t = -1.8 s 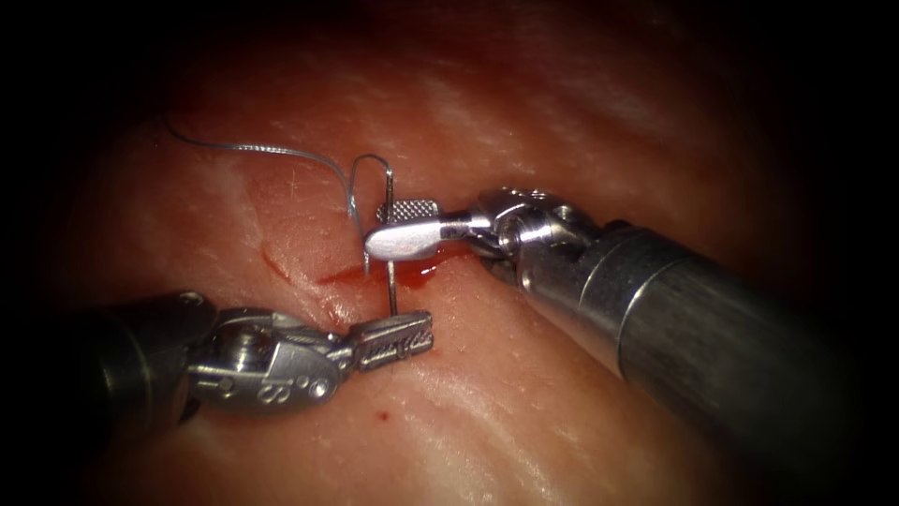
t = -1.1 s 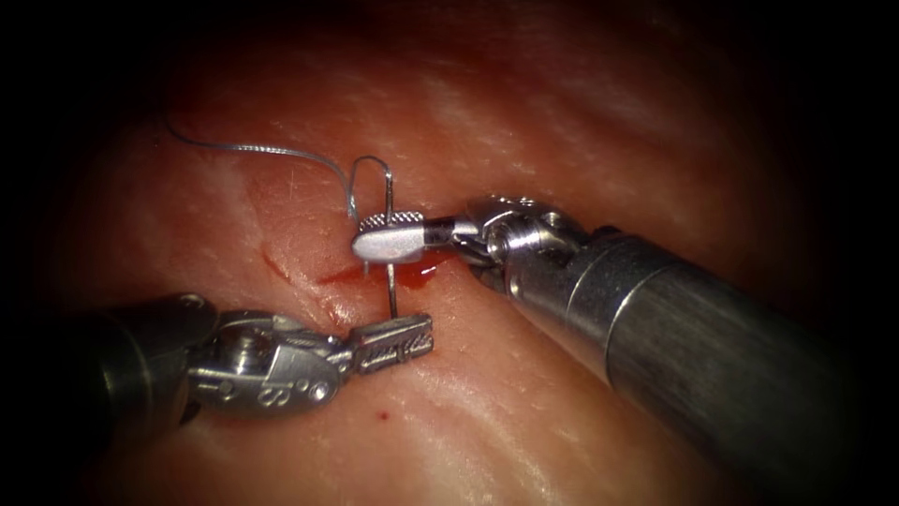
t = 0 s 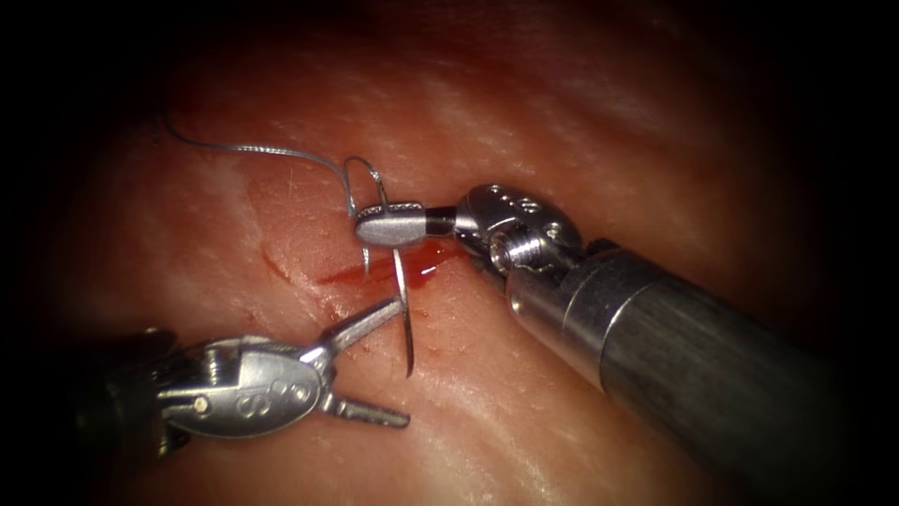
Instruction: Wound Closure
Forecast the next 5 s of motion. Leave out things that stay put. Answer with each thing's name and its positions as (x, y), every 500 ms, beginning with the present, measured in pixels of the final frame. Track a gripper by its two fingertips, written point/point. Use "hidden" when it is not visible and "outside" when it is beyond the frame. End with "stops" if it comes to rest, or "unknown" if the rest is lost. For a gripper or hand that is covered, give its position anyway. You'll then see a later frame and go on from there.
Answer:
curved suture needle: (400, 277) (410, 302) (408, 309) (411, 299) (416, 286) (418, 285) (413, 275) (402, 250) (388, 222) (376, 203) (365, 220)
blue-grey suture thread: (312, 159) (312, 162) (308, 165) (301, 181) (301, 180) (301, 184) (298, 201) (298, 215) (302, 210) (305, 206) (297, 207)
left gripper: (402, 302)/(409, 420) (350, 323)/(351, 337) (358, 277)/(358, 290) (359, 251)/(359, 265) (358, 261)/(358, 275) (361, 265)/(361, 278) (364, 257)/(364, 268) (365, 253)/(365, 264) (360, 254)/(360, 265) (354, 254)/(354, 266) (348, 255)/(348, 267)
right gripper: (357, 216)/(355, 231) (360, 229)/(360, 247) (355, 229)/(356, 252) (356, 213)/(357, 238) (363, 197)/(365, 221) (366, 195)/(368, 221) (362, 189)/(364, 214) (353, 164)/(353, 190) (346, 136)/(345, 159) (340, 116)/(337, 139) (332, 137)/(328, 160)

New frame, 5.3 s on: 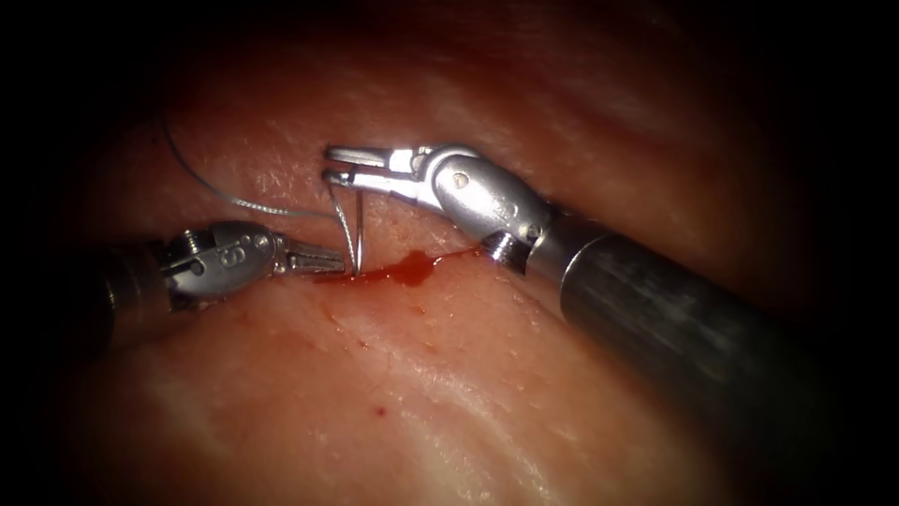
curved suture needle: (360, 232) (348, 246) (350, 244) (354, 242) (358, 233) (361, 236) (362, 267) (362, 297) (364, 302) (365, 289) (367, 281)
blue-grey suture thread: (288, 212) (275, 226) (279, 225) (284, 216) (292, 216) (295, 215) (293, 210) (290, 205) (295, 203) (304, 203) (309, 204)
left gripper: (346, 257)/(346, 268) (344, 257)/(344, 268) (345, 258)/(345, 269) (346, 259)/(346, 270) (343, 259)/(343, 270) (340, 259)/(340, 270) (335, 263)/(335, 275) (331, 267)/(331, 280) (321, 284)/(324, 307) (309, 310)/(315, 347) (338, 327)/(347, 394)
right gripper: (326, 152)/(323, 176) (308, 170)/(309, 195) (310, 168)/(310, 191) (316, 159)/(315, 181) (322, 149)/(320, 170) (327, 160)/(326, 179) (322, 188)/(323, 221) (317, 215)/(320, 264) (352, 217)/(358, 274) (414, 201)/(422, 262) (462, 190)/(471, 252)

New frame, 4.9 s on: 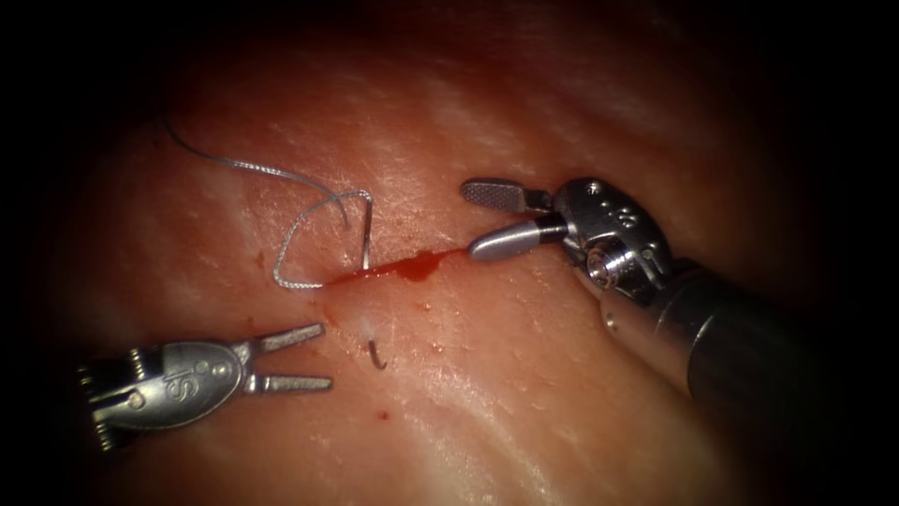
curved suture needle: (367, 281) (368, 282) (363, 287) (345, 301) (327, 315) (238, 179) (181, 114) (204, 168) (245, 225) (152, 186) (139, 163)
blue-grey suture thread: (309, 204) (309, 203) (308, 200) (304, 194) (299, 189) (283, 168) (268, 159) (308, 170) (382, 183) (344, 148) (312, 138)
left gripper: (323, 329)/(332, 384) (391, 324)/(399, 413) (422, 334)/(424, 374) (404, 343)/(404, 383) (386, 353)/(384, 392) (281, 207)/(280, 246) (210, 140)/(211, 180) (227, 205)/(227, 245) (260, 279)/(260, 317) (148, 236)/(149, 274) (139, 202)/(139, 240)
right gripper: (461, 190)/(469, 252) (466, 193)/(474, 256) (458, 208)/(466, 270) (455, 219)/(462, 283) (453, 230)/(459, 296) (416, 260)/(413, 337) (367, 286)/(357, 351) (416, 331)/(405, 390) (525, 396)/(515, 466) (548, 358)/(535, 464) (374, 309)/(362, 392)

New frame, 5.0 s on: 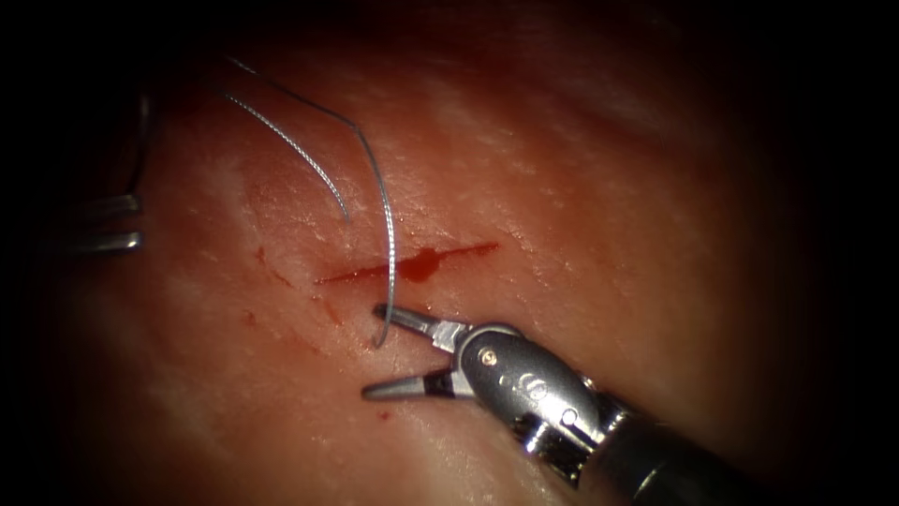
curved suture needle: (139, 163) (171, 177) (319, 267) (326, 275) (309, 255) (327, 254) (330, 260) (324, 264) (319, 261) (310, 260) (301, 257)
blue-grey suture thread: (312, 138) (344, 138) (527, 246) (562, 236) (560, 221) (555, 226) (555, 229) (540, 229) (565, 239) (587, 253) (578, 246)
left gripper: (139, 202)/(139, 240) (164, 233)/(166, 271) (312, 346)/(308, 387) (319, 351)/(316, 391) (304, 325)/(300, 363) (328, 317)/(325, 352) (332, 323)/(328, 358) (326, 326)/(323, 361) (320, 324)/(315, 360) (308, 326)/(304, 362) (298, 326)/(294, 361)
right gripper: (374, 309)/(362, 392) (367, 343)/(365, 356) (551, 437)/(549, 451) (650, 473)/(641, 490) (714, 399)/(694, 474) (478, 326)/(453, 422) (379, 305)/(353, 389) (384, 339)/(375, 366) (507, 395)/(502, 408) (640, 438)/(629, 475) (632, 408)/(606, 489)

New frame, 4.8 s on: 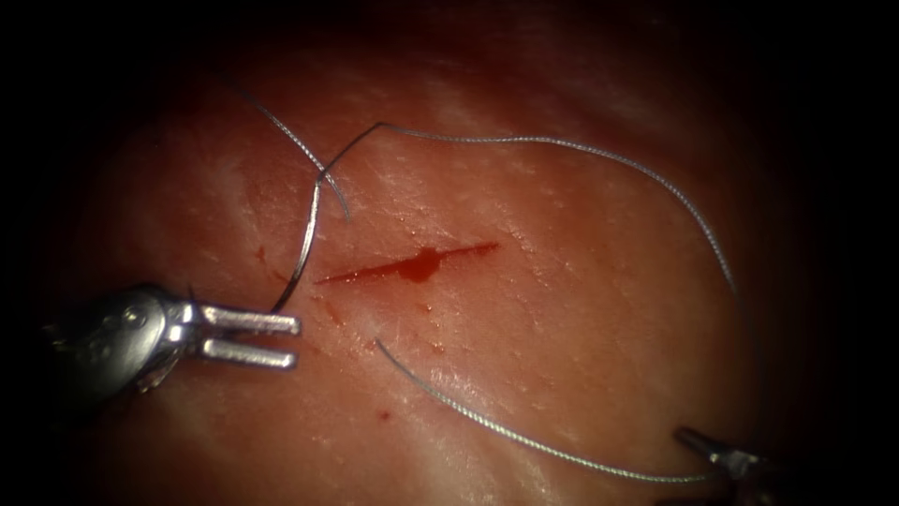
blue-grey suture thread: (583, 253) (571, 235) (569, 229) (569, 226) (569, 222) (594, 238) (605, 238) (597, 225) stops
right gripper: (677, 433)/(657, 504) (565, 370)/(530, 464) (519, 362)/(491, 437) (491, 369)/(474, 413) (462, 375)/(457, 389) (587, 446)/(580, 459) (651, 435)/(630, 483) (526, 351)/(481, 448) (376, 321)/(334, 408) (398, 340)/(372, 391) (431, 380)/(423, 394)

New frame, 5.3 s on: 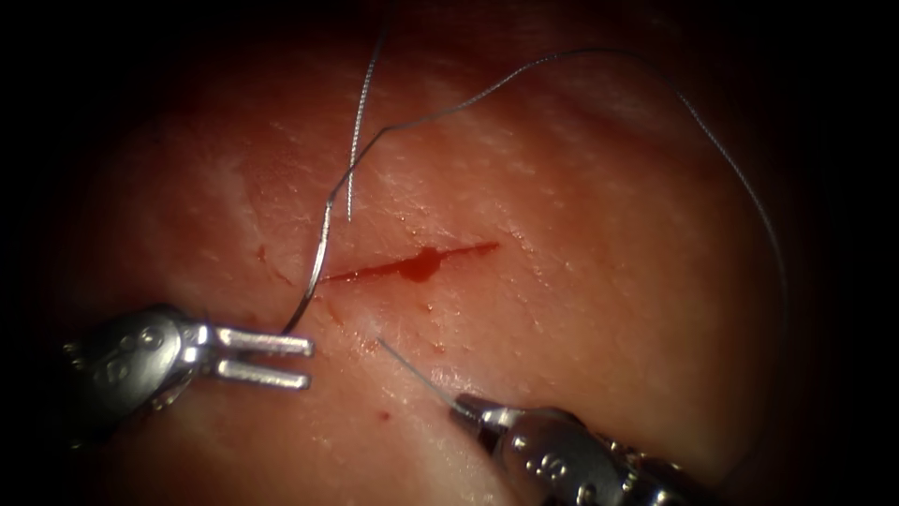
blue-grey suture thread: (597, 225) (607, 239) (611, 241) (614, 244) (618, 246) (617, 242) stops
right gripper: (459, 398)/(452, 412) (513, 439)/(504, 453) (550, 454)/(542, 468) (587, 469)/(579, 483) (624, 485)/(617, 499) (584, 422)/(559, 466) (544, 359)/(502, 433) (492, 323)/(443, 411) (423, 327)/(381, 406) (398, 358)/(360, 432) (395, 395)/(388, 408)

